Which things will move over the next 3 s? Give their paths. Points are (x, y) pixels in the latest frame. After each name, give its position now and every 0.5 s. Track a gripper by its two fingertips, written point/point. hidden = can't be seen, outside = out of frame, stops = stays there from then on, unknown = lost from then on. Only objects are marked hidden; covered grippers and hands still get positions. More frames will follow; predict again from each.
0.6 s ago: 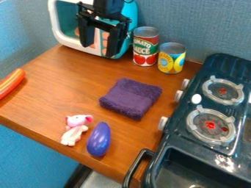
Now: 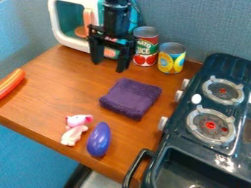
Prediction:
folded purple towel: (131, 98) (130, 98) (129, 98) (129, 97) (110, 96) (84, 92) (77, 90)
black robot gripper: (96, 64)/(120, 72) (101, 73)/(124, 81) (106, 83)/(129, 91) (112, 92)/(133, 100) (94, 94)/(116, 101) (60, 85)/(82, 94) (31, 72)/(53, 82)

